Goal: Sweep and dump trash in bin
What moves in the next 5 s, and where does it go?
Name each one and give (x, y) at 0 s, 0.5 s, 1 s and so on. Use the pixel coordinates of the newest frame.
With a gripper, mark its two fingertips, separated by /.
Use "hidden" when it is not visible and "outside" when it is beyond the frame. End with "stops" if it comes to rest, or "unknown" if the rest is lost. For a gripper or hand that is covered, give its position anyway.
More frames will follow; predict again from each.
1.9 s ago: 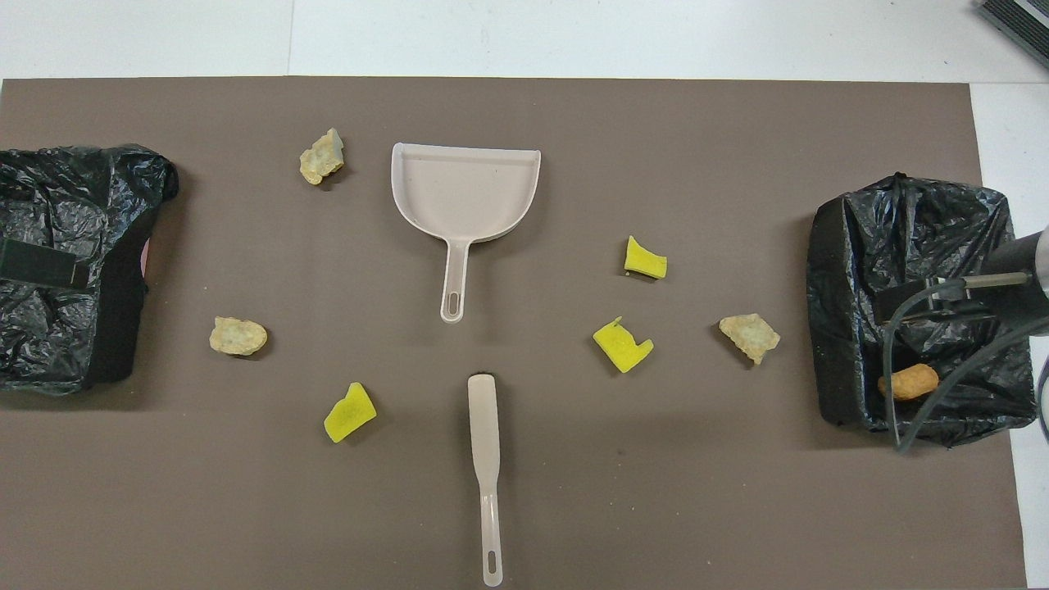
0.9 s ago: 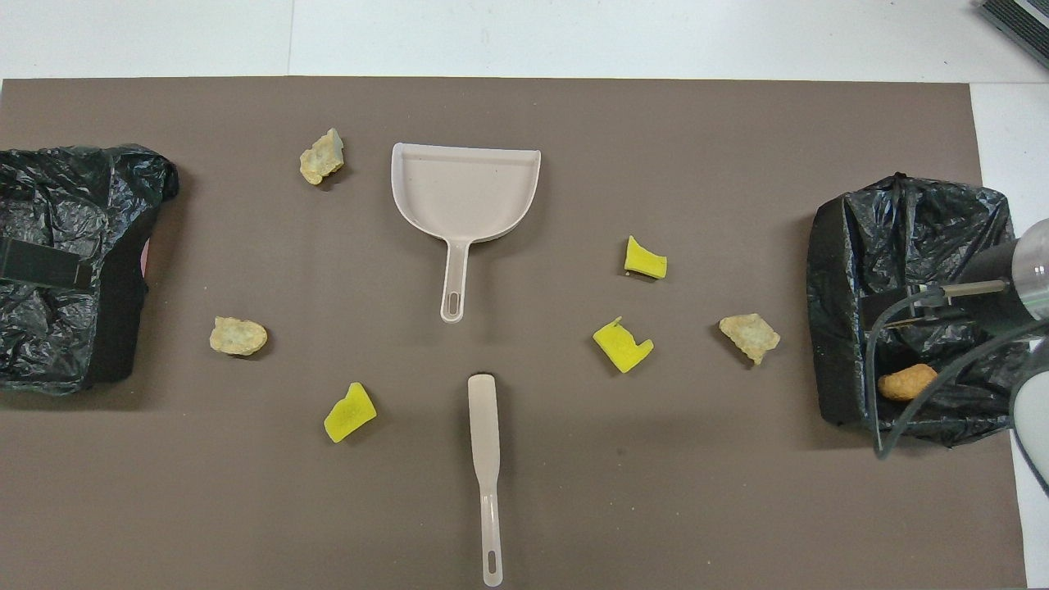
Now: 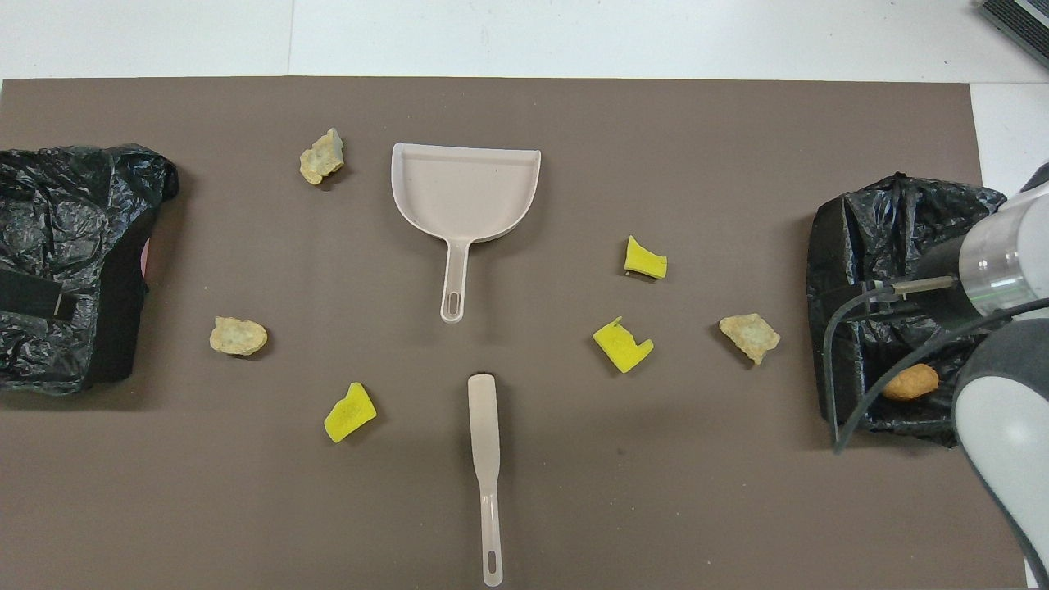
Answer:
beige dustpan: (464, 202) (464, 202) (464, 202) (464, 202) (464, 202) (464, 202) (464, 202) (464, 201) (468, 183) (482, 146) (498, 157)
robot's left gripper: (61, 308)/outside (51, 310)/outside (90, 336)/outside (230, 420)/(133, 402) (325, 474)/(239, 456) (378, 486)/(299, 469) (405, 497)/(328, 482) (431, 508)/(357, 494) (470, 517)/(399, 508) (489, 519)/(421, 513) (520, 520)/(457, 517)
robot's right gripper: (910, 307)/(826, 313) (820, 287)/(742, 289) (679, 262)/(609, 264) (557, 278)/(493, 277) (498, 268)/(443, 265) (478, 296)/(436, 299) (481, 293)/(444, 295) (475, 283)/(454, 284) (479, 273)/(459, 274) (509, 233)/(487, 237) (552, 238)/(531, 246)

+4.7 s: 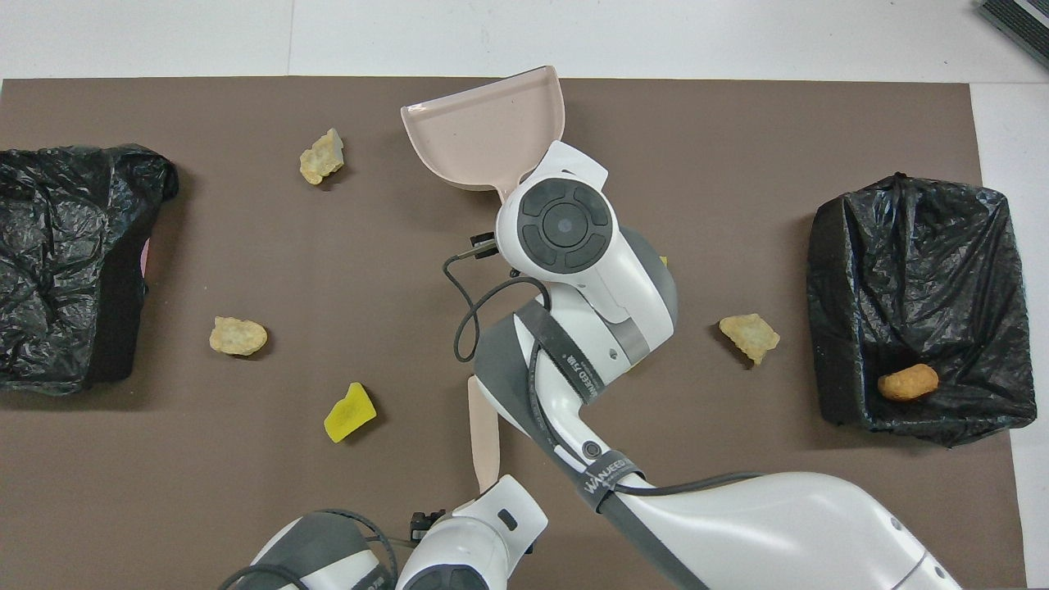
beige dustpan: (490, 143) (505, 170) (517, 213) (518, 238) (522, 259) (526, 286) (523, 294) (517, 306) (507, 327) (502, 348) (503, 351)
beige hand brush: (485, 472) (485, 472) (487, 474) (451, 457) (371, 424) (264, 406) (198, 405) (205, 407) (264, 400) (300, 416) (309, 462)
oval pale food scrap: (238, 336) (238, 336) (238, 336) (238, 336) (238, 336) (238, 336) (238, 336) (245, 335) (294, 325) (351, 321) (354, 320)
robot's left gripper: (509, 521)/(444, 517) (510, 518)/(466, 516) (495, 516)/(478, 516) (464, 499)/(446, 500) (388, 462)/(369, 466) (293, 446)/(273, 452) (224, 441)/(205, 450) (241, 440)/(222, 446) (323, 440)/(304, 442) (320, 455)/(300, 460) (337, 495)/(319, 504)
robot's right gripper: (529, 229)/(508, 235) (568, 246)/(548, 257) (605, 261)/(589, 278) (618, 265)/(607, 285) (624, 271)/(617, 292) (628, 292)/(623, 314) (625, 307)/(620, 328) (617, 313)/(615, 335) (611, 333)/(610, 354) (607, 340)/(607, 361) (608, 340)/(607, 362)

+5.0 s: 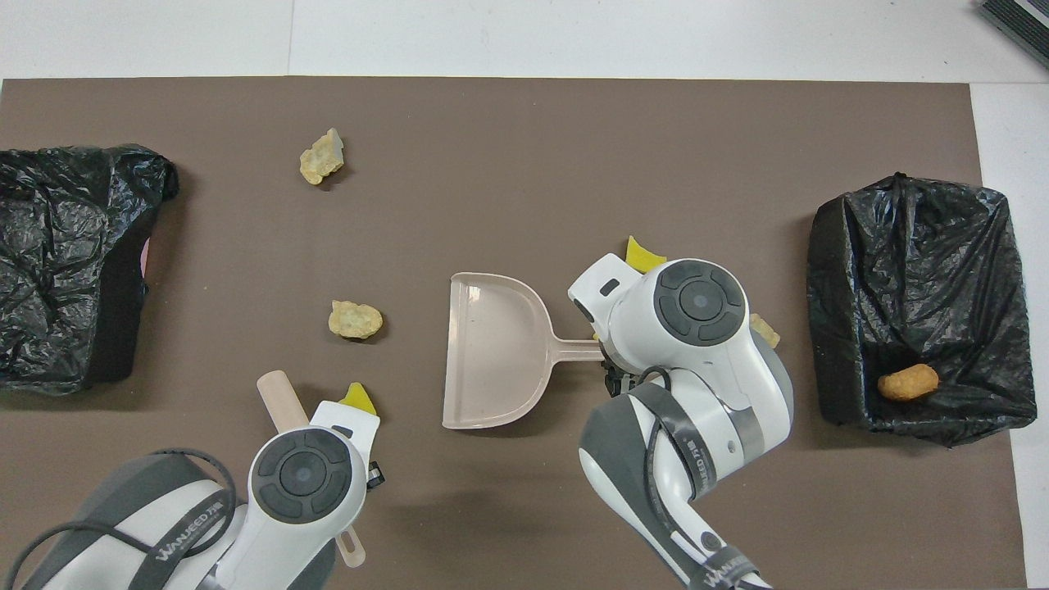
beige hand brush: (310, 465) (322, 461) (366, 409) (412, 417) (419, 397) (360, 297) (303, 215) (268, 169) (264, 156) (269, 166) (284, 209)
oval pale food scrap: (354, 320) (357, 318) (380, 302) (408, 293) stops
chunky pale food scrap: (321, 156) (321, 156) (321, 156) (321, 156) (321, 156) (321, 156) (321, 156) (321, 156) (321, 156) (324, 164) (335, 196)
yellow sponge scrap: (349, 413) (355, 407) (401, 360) (457, 353) (475, 362) stops
robot's left gripper: (339, 497)/(321, 506) (367, 481)/(351, 490) (380, 442)/(362, 445) (431, 462)/(414, 460) (425, 440)/(406, 438) (366, 344)/(347, 341) (297, 253)/(279, 248) (247, 204)/(230, 198) (256, 197)/(240, 190) (260, 195)/(245, 188) (267, 253)/(254, 244)

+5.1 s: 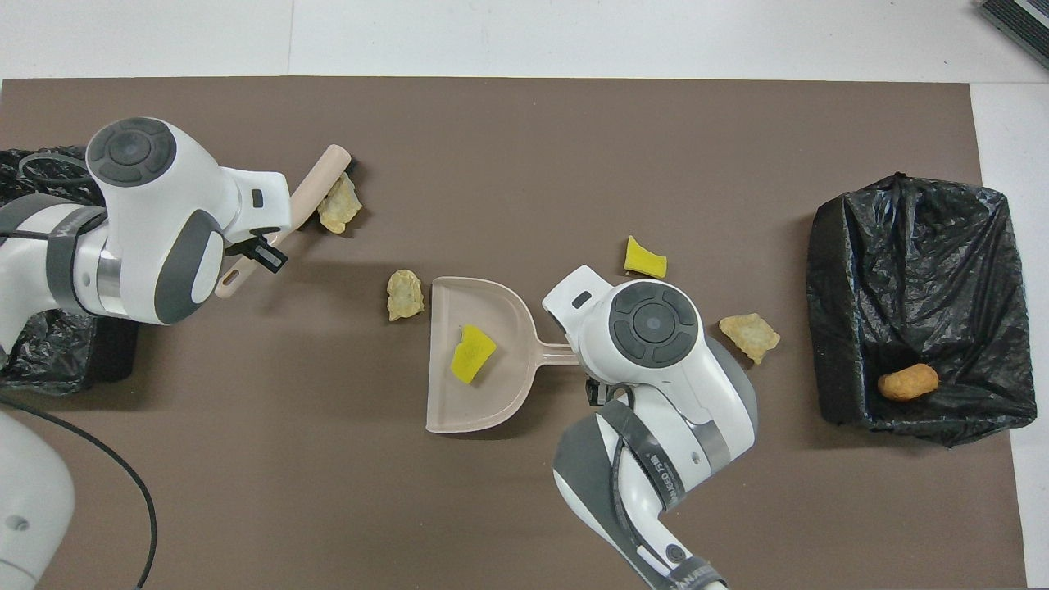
beige dustpan: (487, 354) (480, 349) (480, 349) (480, 349) (501, 337) (524, 324) (570, 313) (628, 302) (708, 307) (866, 313) (937, 301)
beige hand brush: (287, 218) (338, 303) (386, 347) (416, 374) (409, 387) (399, 399) (422, 485) (450, 530) (458, 546) stops
oval pale food scrap: (405, 295) (418, 322) (440, 378) (446, 391) (464, 377) (483, 361) (529, 352) (589, 345) (670, 351) (825, 357) (893, 347)
chunky pale food scrap: (338, 203) (392, 290) (434, 331) (462, 340) (480, 326) (496, 310) (539, 299) (596, 287) (671, 292) (827, 296) (900, 287)
yellow sponge scrap: (472, 354) (466, 348) (484, 365) (497, 367) (520, 355) (543, 342) (590, 329) (651, 317) (729, 319) (883, 326) (958, 317)
robot's left gripper: (273, 274)/(260, 264) (332, 355)/(319, 345) (385, 405)/(371, 396) (422, 412)/(405, 408) (421, 401)/(403, 399) (411, 443)/(392, 445) (431, 530)/(412, 531) (462, 586)/(444, 588) outside outside outside
robot's right gripper: (590, 345)/(589, 366) (585, 349)/(583, 370) (586, 351)/(584, 372) (587, 346)/(584, 367) (604, 330)/(602, 351) (636, 317)/(635, 339) (685, 299)/(686, 321) (752, 276)/(755, 300) (855, 278)/(862, 301) (995, 287)/(1001, 311) outside

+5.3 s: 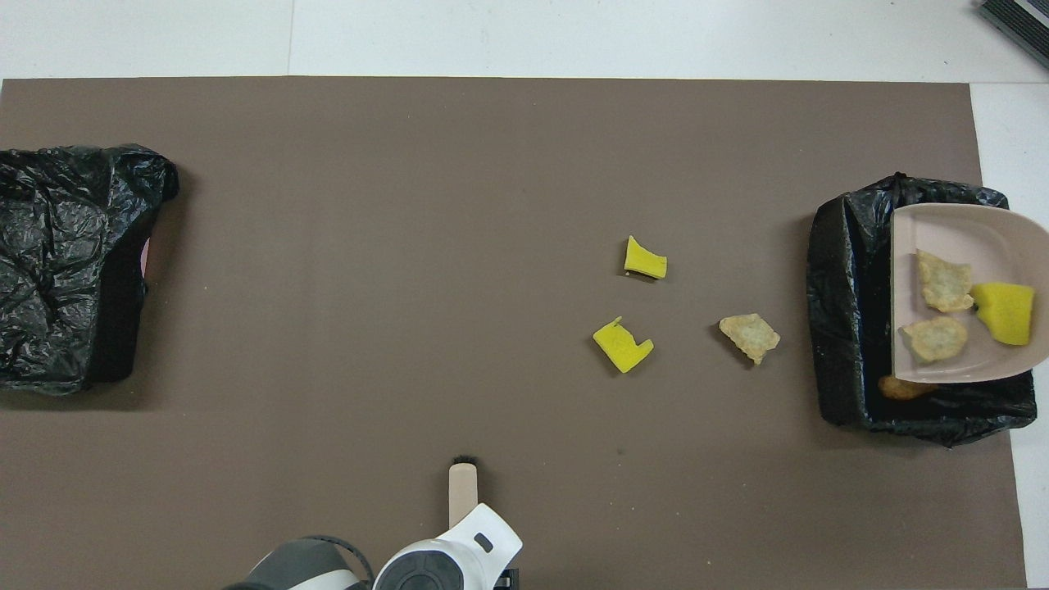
beige dustpan: (980, 293) (1012, 299) (1037, 295) (1042, 290) (1043, 288) (1023, 285) (988, 283) (947, 273) (893, 254) (756, 232) (594, 217)
oval pale food scrap: (934, 339) (958, 343) (962, 344) (960, 344) (960, 353) (959, 370) (959, 371) (959, 372) (959, 372) hidden (959, 372)
chunky pale food scrap: (944, 280) (967, 290) (971, 289) (954, 288) (935, 290) hidden hidden hidden (934, 290) hidden (934, 290)
yellow sponge scrap: (1005, 311) (1025, 318) (1029, 316) (1022, 312) (1023, 310) hidden hidden (975, 321) stops
robot's left gripper: (497, 559)/(433, 561) (466, 441)/(400, 438) (394, 328)/(320, 322) (291, 276)/(207, 268) (189, 291)/(92, 282) (141, 312)/(42, 306) (90, 308)/outside (85, 295)/outside stops
robot's right gripper: outside outside outside outside outside outside outside outside (963, 326)/(941, 342) (790, 323)/(766, 331) (635, 316)/(612, 319)

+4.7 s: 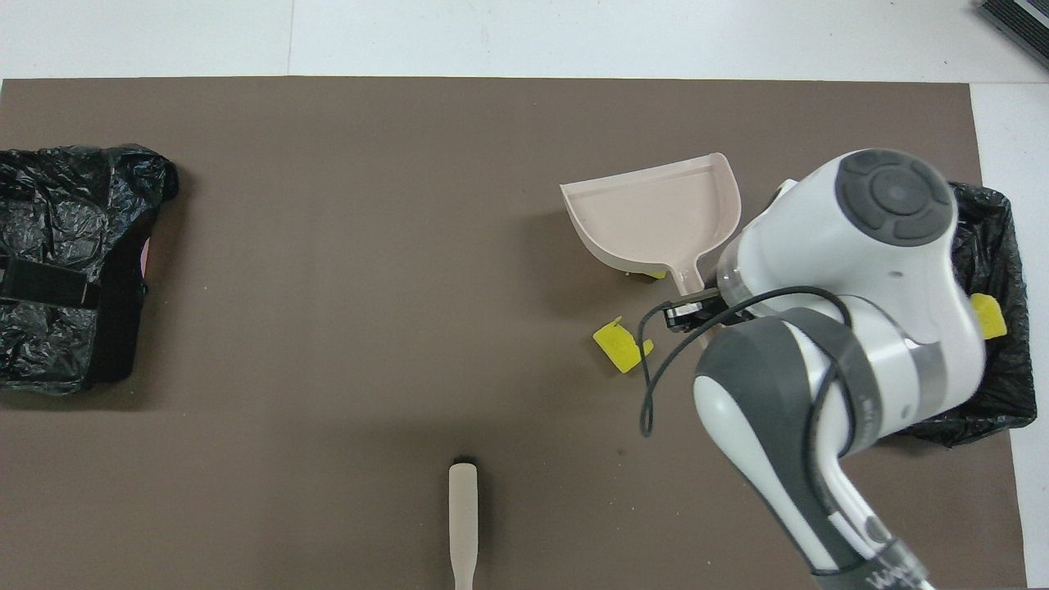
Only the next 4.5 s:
beige dustpan: (657, 221) (543, 220) (469, 233) (461, 229) stops
robot's left gripper: (87, 295)/outside (86, 295)/outside (85, 295)/outside (85, 295)/outside (103, 285)/(3, 273) (224, 255)/(134, 239) (358, 256)/(280, 237) (428, 267)/(359, 249) (464, 285)/(401, 268) (473, 298)/(412, 288)
robot's right gripper: (709, 318)/(686, 323) (564, 321)/(542, 323) (475, 328)/(454, 328) (482, 321)/(434, 321) (533, 372)/(459, 373) (541, 473)/(466, 470) (535, 551)/(463, 548) (498, 584)/(433, 580) outside outside

